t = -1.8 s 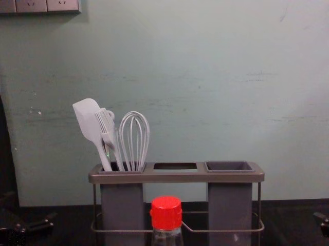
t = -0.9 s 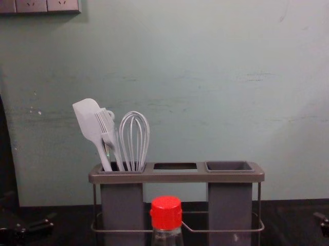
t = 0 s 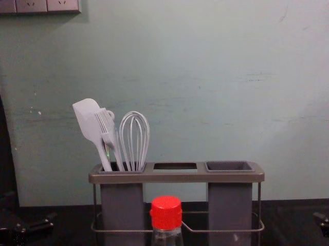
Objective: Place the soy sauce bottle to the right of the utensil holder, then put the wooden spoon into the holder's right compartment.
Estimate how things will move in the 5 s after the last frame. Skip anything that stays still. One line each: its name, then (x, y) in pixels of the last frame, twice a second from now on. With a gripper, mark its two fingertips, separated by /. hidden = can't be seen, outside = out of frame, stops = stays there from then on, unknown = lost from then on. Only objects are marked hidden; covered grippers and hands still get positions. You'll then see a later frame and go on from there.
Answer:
robot's right gripper: (319, 219)/outside outside outside (284, 233)/(306, 207) outside/(232, 214) outside/(203, 212) (147, 236)/(180, 204) (138, 243)/(172, 208) (139, 241)/(173, 206) (142, 236)/(169, 209) (150, 229)/(163, 215)

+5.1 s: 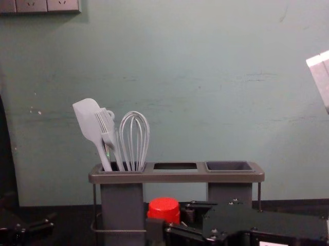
red-capped soy sauce bottle: (164, 224) (168, 221) (196, 209) (257, 204) (311, 213) hidden hidden hidden (324, 217) (321, 212) (318, 207)
robot's right gripper: (150, 229)/(163, 215) (154, 223)/(167, 210) (180, 191)/(192, 180) (241, 178)/(252, 168) (324, 157)/outside outside outside outside outside (326, 157)/outside (320, 165)/outside

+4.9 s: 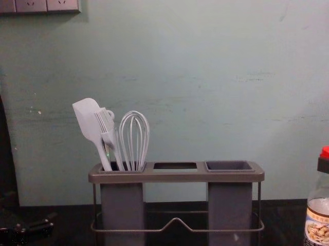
red-capped soy sauce bottle: (319, 208) (316, 205) (307, 204) (298, 204) (294, 205) (293, 206) (291, 205) stops
robot's right gripper: (322, 164)/outside (314, 166)/(324, 162) (299, 166)/(309, 162) (292, 167)/(302, 163) (287, 170)/(297, 167) (286, 172)/(296, 168) (283, 175)/(298, 169) (279, 177)/(305, 167) (286, 159)/(313, 148) (298, 152)/(327, 139) (272, 222)/(305, 203)

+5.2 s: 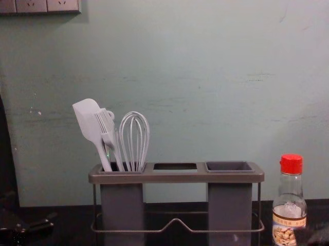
robot's right gripper: outside/(297, 235) outside outside outside outside outside outside outside outside outside outside

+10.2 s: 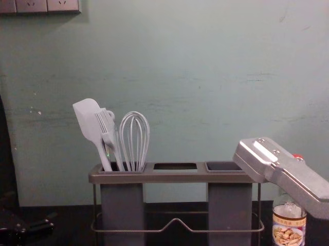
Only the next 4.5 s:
wooden spoon: hidden hidden (222, 208) (238, 174) (238, 138) (221, 115) (204, 92) (196, 103) (204, 120) (218, 134)
robot's right gripper: outside outside outside/(229, 223) (193, 142)/(228, 127) (194, 72)/(228, 64) (183, 50)/(216, 42) (165, 61)/(195, 52) (158, 71)/(188, 62) (170, 91)/(200, 83) (191, 99)/(221, 90)

